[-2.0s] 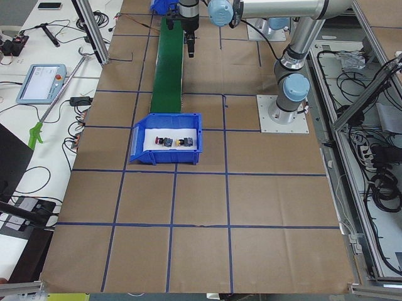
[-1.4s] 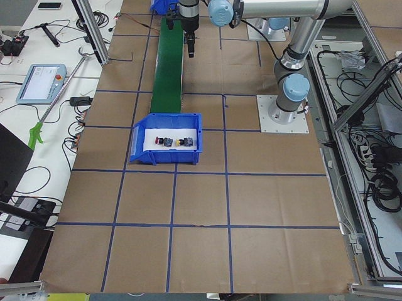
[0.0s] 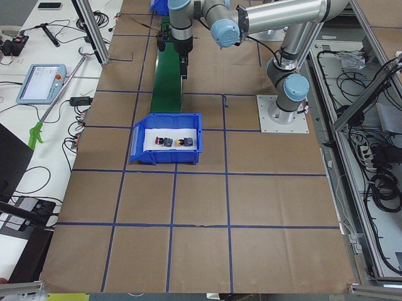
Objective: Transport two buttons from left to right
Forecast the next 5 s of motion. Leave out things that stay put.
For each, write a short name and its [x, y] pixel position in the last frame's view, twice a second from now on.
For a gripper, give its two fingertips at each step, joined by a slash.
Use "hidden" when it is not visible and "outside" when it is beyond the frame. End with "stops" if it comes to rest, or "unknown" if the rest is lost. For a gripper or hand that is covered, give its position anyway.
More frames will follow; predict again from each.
yellow-capped push button: [184, 142] [184, 142] [184, 142] [184, 142] [184, 142] [184, 142] [184, 142] [184, 142] [182, 139] [177, 126] [171, 114]
robot's left gripper: [185, 86]/[186, 71] [189, 120]/[189, 102] [187, 130]/[188, 112] [186, 139]/[186, 122] [183, 145]/[184, 130] [181, 145]/[183, 129] [183, 147]/[184, 132] [183, 147]/[183, 134] [182, 145]/[183, 138] [177, 140]/[177, 133] [171, 119]/[172, 112]

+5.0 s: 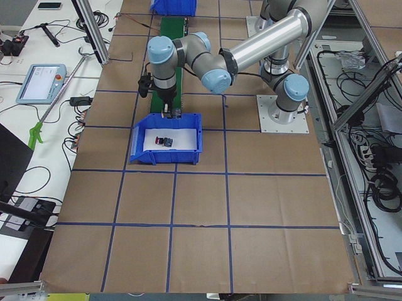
yellow-capped push button: [171, 114] [169, 102] [166, 91] [165, 85] [168, 87] [168, 86] [168, 84] [168, 81] [168, 78] [168, 76] hidden
robot's left gripper: [171, 119]/[172, 112] [162, 92]/[164, 86] [161, 84]/[162, 79] [165, 89]/[166, 83] [167, 91]/[168, 85] [161, 88]/[163, 76] [164, 73]/[165, 60] [163, 79]/[165, 65] [161, 106]/[165, 91] [163, 126]/[166, 109] [159, 137]/[161, 121]

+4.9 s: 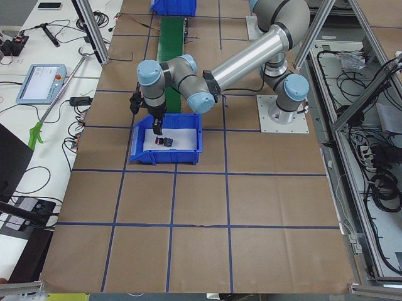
red-capped push button: [164, 142] [164, 142] [164, 142] [164, 142] [163, 142] [163, 135] [163, 127] [162, 118] [162, 105] [162, 91] [161, 77]
robot's left gripper: [160, 134]/[163, 118] [158, 142]/[161, 126] [161, 147]/[164, 131] [162, 148]/[164, 133] [161, 145]/[162, 138] [158, 141]/[159, 134] [159, 127]/[160, 120] [160, 121]/[161, 114] [159, 115]/[160, 108] [157, 91]/[157, 85] [160, 81]/[159, 76]

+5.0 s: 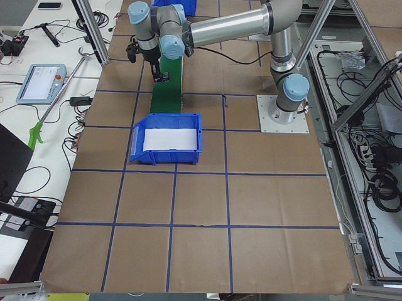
red-capped push button: [161, 77] [163, 83] [165, 88] [166, 90] [166, 87] [166, 84] [167, 81] [167, 78] [167, 75] [167, 72] [168, 70]
robot's left gripper: [160, 81]/[159, 76] [162, 90]/[162, 84] [165, 94]/[164, 89] [163, 96]/[162, 84] [163, 86]/[162, 73] [179, 64]/[178, 52] [188, 60]/[188, 47] stops
robot's right gripper: outside outside outside outside outside [183, 7]/outside [172, 10]/[174, 2] [169, 21]/[171, 14] [170, 28]/[171, 21] [173, 31]/[174, 24] [174, 27]/[175, 23]

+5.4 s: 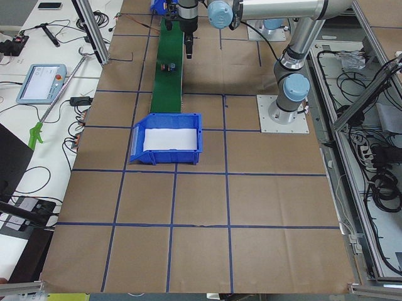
red-capped push button: [168, 67] [168, 65] [168, 62] [168, 60] [169, 57] [169, 55] [169, 52] [169, 49] [170, 47] [170, 45] [170, 43]
robot's right gripper: [172, 9]/[172, 6] outside outside outside outside [186, 1]/outside [186, 2]/outside outside outside outside outside

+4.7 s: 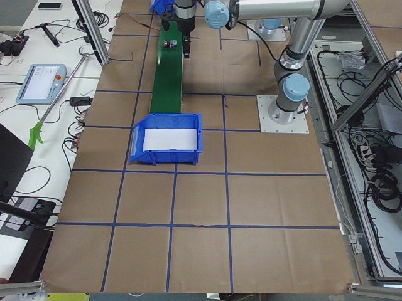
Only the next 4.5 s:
red-capped push button: [170, 44] [170, 41] [170, 39] [170, 37] [171, 34] [171, 32] [171, 31] [170, 27] hidden hidden
robot's right gripper: outside [176, 1]/outside [178, 9]/[178, 1] [174, 19]/[175, 12] [171, 26]/[173, 19] [171, 32]/[173, 25] [174, 34]/[176, 27] [174, 32]/[175, 28] [171, 10]/[172, 7] outside

